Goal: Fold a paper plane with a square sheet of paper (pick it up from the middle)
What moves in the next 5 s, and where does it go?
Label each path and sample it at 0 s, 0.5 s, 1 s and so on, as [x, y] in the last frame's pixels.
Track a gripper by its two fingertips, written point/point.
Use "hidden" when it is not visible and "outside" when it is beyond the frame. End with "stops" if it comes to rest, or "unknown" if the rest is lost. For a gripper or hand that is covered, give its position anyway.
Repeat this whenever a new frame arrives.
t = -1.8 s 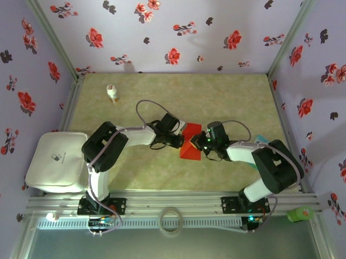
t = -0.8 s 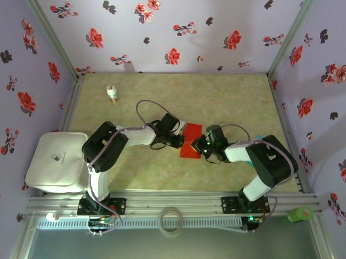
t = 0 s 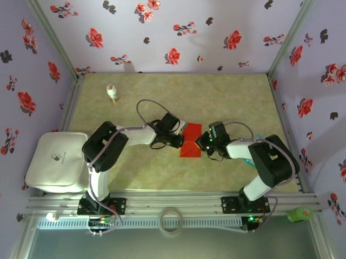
robot's left gripper: [182, 143]/[182, 143] [182, 143]/[182, 143] [182, 143]/[182, 143] [182, 143]/[182, 143] [182, 143]/[182, 143] [178, 141]/[182, 142] [188, 142]/[188, 142] [189, 150]/[189, 150] [188, 152]/[188, 152] [185, 155]/[185, 155] [183, 158]/[183, 158]

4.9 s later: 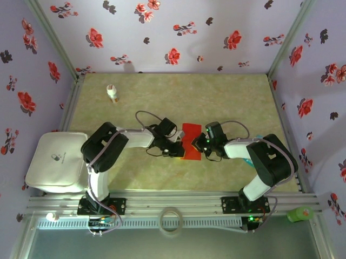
robot's left gripper: [184, 157]/[184, 156] [187, 150]/[187, 150] [189, 151]/[189, 151] [186, 153]/[186, 153] [186, 153]/[186, 153] [186, 153]/[186, 153] [186, 154]/[186, 154] [186, 154]/[186, 154] [184, 154]/[184, 154] [190, 146]/[190, 146] [192, 147]/[192, 147]
robot's right gripper: [193, 144]/[193, 144] [194, 144]/[194, 144] [194, 144]/[194, 144] [193, 144]/[193, 144] [189, 146]/[189, 146] [192, 145]/[192, 145] [199, 140]/[199, 140] [195, 137]/[195, 137] [194, 142]/[194, 142] stops

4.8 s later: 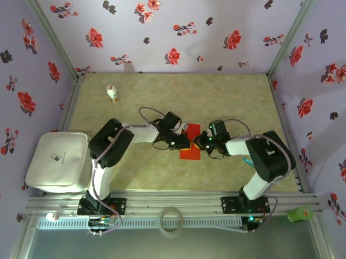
robot's left gripper: [190, 148]/[190, 148] [191, 149]/[191, 149] [185, 155]/[185, 155] [179, 160]/[179, 160] [184, 149]/[184, 149] [183, 154]/[183, 154] [175, 160]/[175, 160] [184, 138]/[184, 138] [183, 143]/[183, 143] stops
robot's right gripper: [194, 142]/[194, 142] [194, 142]/[194, 142] [194, 142]/[194, 142] [193, 142]/[194, 142] [193, 142]/[193, 142] [193, 142]/[193, 142] [192, 141]/[192, 141] [193, 136]/[194, 137] [199, 147]/[202, 150] [196, 150]/[199, 153] [194, 148]/[198, 152]

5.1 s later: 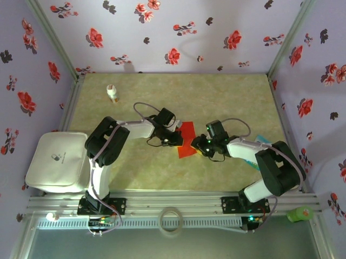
red paper sheet: [187, 139] [187, 139] [187, 139] [186, 139] [201, 141] [217, 142] [203, 141] [181, 147] stops
robot's left gripper: [182, 145]/[182, 145] [182, 145]/[182, 145] [182, 145]/[182, 145] [181, 143]/[183, 143] [163, 124]/[168, 124] [143, 124]/[155, 123] [121, 128]/[136, 120] [129, 127]/[141, 120] [156, 132]/[163, 128] [164, 140]/[171, 136] [165, 146]/[172, 143]
robot's right gripper: [192, 146]/[197, 149] [191, 139]/[195, 143] [193, 139]/[194, 141] [193, 138]/[193, 138] [203, 132]/[203, 132] [217, 135]/[217, 135] [197, 138]/[197, 138] [171, 145]/[177, 144] [190, 144]/[191, 145] [187, 145]/[187, 145] [185, 144]/[185, 144]

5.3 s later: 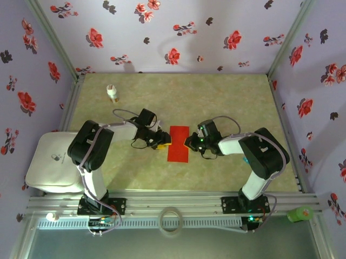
robot's right gripper: [185, 144]/[185, 144] [185, 144]/[185, 144] [185, 144]/[185, 144] [185, 144]/[185, 144] [185, 144]/[185, 144] [185, 144]/[185, 144] [183, 142]/[186, 144] [172, 147]/[179, 144] [166, 162]/[172, 154] [169, 156]/[172, 153] [171, 154]/[171, 154]

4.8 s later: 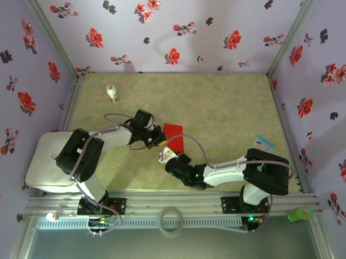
robot's left gripper: [167, 141]/[167, 140] [161, 141]/[166, 137] [161, 120]/[166, 118] [177, 129]/[180, 128] [172, 138]/[175, 138] stops
robot's right gripper: [170, 154]/[171, 153] [171, 153]/[171, 153] [170, 151]/[170, 151] [168, 154]/[168, 154] [170, 155]/[170, 155] [175, 151]/[175, 151] stops

